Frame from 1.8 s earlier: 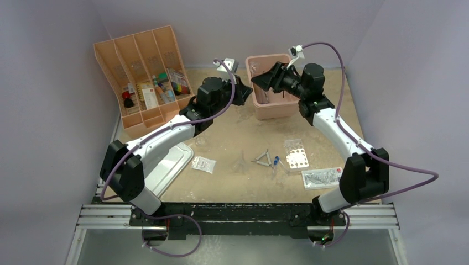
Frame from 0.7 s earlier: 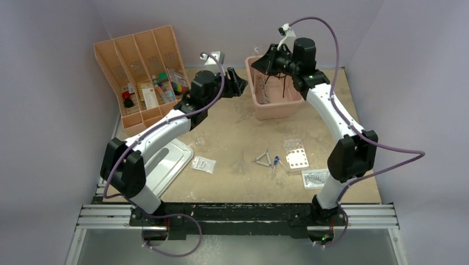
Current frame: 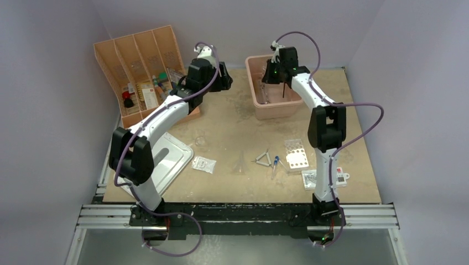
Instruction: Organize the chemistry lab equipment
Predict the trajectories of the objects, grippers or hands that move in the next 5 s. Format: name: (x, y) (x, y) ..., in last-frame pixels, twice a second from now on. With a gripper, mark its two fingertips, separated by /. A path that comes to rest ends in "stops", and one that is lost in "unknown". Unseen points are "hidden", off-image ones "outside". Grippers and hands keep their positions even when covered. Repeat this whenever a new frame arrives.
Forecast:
clear funnel: (240, 164) (240, 164) (240, 164) (240, 164) (240, 164) (240, 164) (240, 164) (240, 164) (242, 153) (256, 102) (287, 83)
robot's left gripper: (220, 81)/(232, 80) (217, 88)/(229, 87) (215, 87)/(226, 87) (212, 95)/(223, 94) (200, 93)/(212, 91) (192, 99)/(204, 96) (187, 100)/(199, 97) (187, 102)/(199, 99) (187, 102)/(200, 99) (186, 95)/(199, 91) (191, 93)/(203, 89)
robot's right gripper: (263, 81)/(263, 81) (256, 90)/(256, 90) (255, 88)/(260, 88) (258, 71)/(268, 71) (235, 111)/(247, 109) (232, 140)/(243, 139) (235, 149)/(245, 148) (235, 154)/(241, 153) (237, 149)/(237, 149) (258, 83)/(258, 83) (288, 69)/(288, 69)

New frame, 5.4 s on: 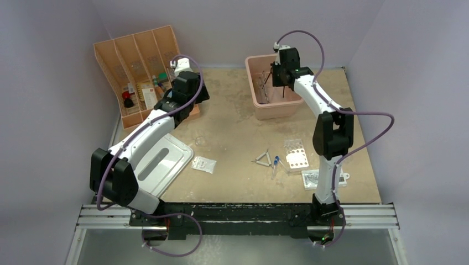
clay triangle: (264, 159) (264, 159) (264, 159) (264, 159) (264, 159) (264, 159) (261, 159) (258, 158) (250, 149) (257, 107) (267, 85)
robot's left gripper: (192, 93)/(205, 89) (193, 91)/(206, 87) (194, 91)/(206, 88) (196, 90)/(208, 87) (202, 96)/(215, 93) (199, 100)/(214, 96) (199, 100)/(214, 96) (198, 100)/(213, 97) (197, 100)/(212, 97) (192, 90)/(207, 86) (192, 87)/(207, 83)
robot's right gripper: (274, 82)/(274, 82) (264, 88)/(264, 88) (259, 89)/(264, 89) (270, 75)/(282, 76) (268, 122)/(280, 122) (263, 156)/(269, 154) (264, 159)/(269, 158) (260, 156)/(266, 155) (257, 152)/(257, 152) (259, 101)/(259, 101) (278, 76)/(278, 76)

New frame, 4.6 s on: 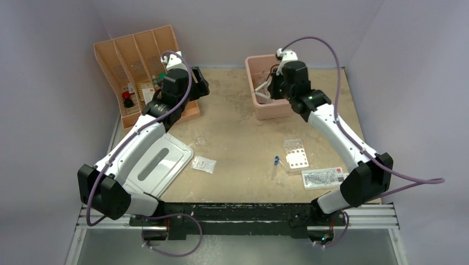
small glass beaker: (200, 140) (200, 140) (200, 140) (200, 140) (200, 140) (200, 140) (200, 140) (200, 140) (203, 140) (210, 142) (212, 142)
robot's left gripper: (191, 87)/(207, 83) (192, 88)/(208, 83) (194, 86)/(210, 81) (194, 86)/(209, 81) (194, 87)/(209, 83) (181, 91)/(196, 84) (146, 101)/(159, 89) (142, 117)/(154, 105) (147, 116)/(158, 104) (150, 115)/(161, 103) (152, 115)/(163, 104)
robot's right gripper: (269, 88)/(269, 88) (275, 81)/(275, 81) (271, 94)/(271, 94) (269, 99)/(269, 99) (266, 95)/(272, 95) (252, 74)/(270, 70) (200, 117)/(216, 106) (190, 127)/(206, 119) (195, 133)/(211, 125) (204, 142)/(217, 133) (208, 142)/(221, 134)

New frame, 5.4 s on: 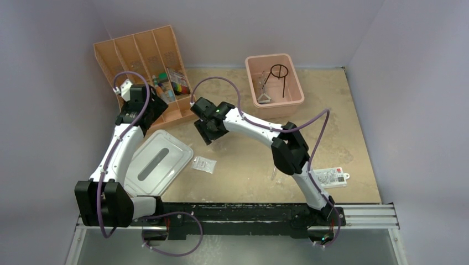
small glass beaker: (213, 143) (223, 122) (279, 82) (288, 92) (287, 95) stops
robot's left gripper: (152, 116)/(163, 105) (157, 112)/(167, 102) (167, 102)/(177, 92) (169, 99)/(179, 91) (170, 97)/(180, 89) (172, 95)/(181, 87) (177, 93)/(187, 86) (176, 93)/(187, 86) (161, 97)/(172, 89) (153, 101)/(165, 93) (152, 101)/(164, 92)
robot's right gripper: (210, 142)/(220, 136) (215, 123)/(226, 117) (272, 75)/(286, 73) (283, 90)/(295, 88) (281, 95)/(293, 94) (280, 97)/(291, 96) (280, 92)/(295, 91) (271, 71)/(289, 68) (217, 124)/(228, 113) (204, 161)/(212, 148) (201, 161)/(206, 152)

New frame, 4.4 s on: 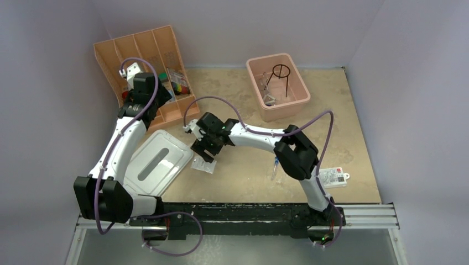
small white plastic bag: (204, 165) (205, 164) (210, 161) (219, 154) (222, 154) (220, 155) (221, 154) (221, 153) (221, 154) (222, 154) (226, 146)
robot's left gripper: (153, 101)/(165, 93) (152, 101)/(164, 92) (154, 100)/(167, 92) (165, 103)/(177, 95) (169, 117)/(180, 109) (178, 140)/(188, 132) (194, 146)/(202, 140) (201, 148)/(207, 144) (209, 154)/(211, 152) (213, 151)/(214, 150) (210, 148)/(212, 147)
robot's right gripper: (206, 160)/(214, 147) (200, 163)/(206, 152) (205, 155)/(206, 155) (225, 139)/(225, 138) (212, 148)/(223, 138) (218, 148)/(223, 145) (224, 143)/(224, 143) (220, 144)/(230, 141) (218, 148)/(225, 147) (216, 149)/(220, 149) (223, 146)/(223, 146)

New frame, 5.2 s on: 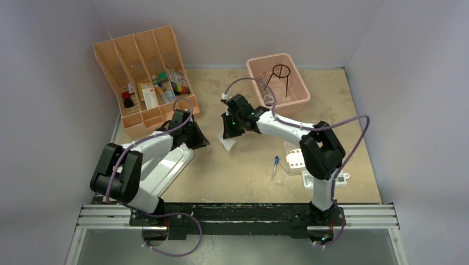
small white plastic bag: (228, 142) (263, 89) (277, 94) (271, 99) stops
clear test tube rack: (296, 155) (296, 155) (296, 155) (296, 155) (296, 155) (296, 155) (296, 155) (296, 155) (295, 153) (292, 155) (287, 165)
robot's left gripper: (206, 144)/(209, 142) (205, 122)/(208, 121) (206, 125)/(209, 124) (206, 127)/(210, 126) (206, 127)/(215, 125) (206, 127)/(221, 124) stops
robot's right gripper: (225, 137)/(225, 137) (261, 82)/(261, 82) (272, 96)/(273, 96) (267, 100)/(273, 100) (278, 82)/(290, 83) (298, 106)/(314, 108) (292, 145)/(306, 149) (289, 165)/(301, 171) (289, 157)/(299, 162) (280, 151)/(291, 154) (280, 164)/(288, 165)

